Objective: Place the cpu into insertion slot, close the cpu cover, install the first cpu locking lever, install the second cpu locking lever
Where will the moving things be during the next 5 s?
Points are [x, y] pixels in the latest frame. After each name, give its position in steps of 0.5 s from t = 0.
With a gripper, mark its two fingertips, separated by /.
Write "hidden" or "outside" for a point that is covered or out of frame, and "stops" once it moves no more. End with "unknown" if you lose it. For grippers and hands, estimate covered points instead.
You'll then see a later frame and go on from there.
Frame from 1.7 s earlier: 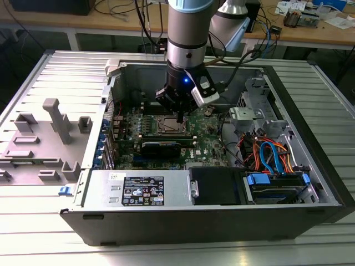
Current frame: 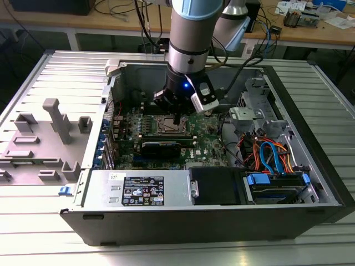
gripper: [179, 122]/[178, 122] [176, 123]/[176, 123] [175, 125]/[175, 124] [173, 127]/[173, 127] [167, 130]/[167, 130] [164, 132]/[164, 132] [166, 132]/[165, 132] [167, 132]/[167, 132] [164, 133]/[164, 133] [159, 133]/[159, 133] [157, 133]/[157, 133]

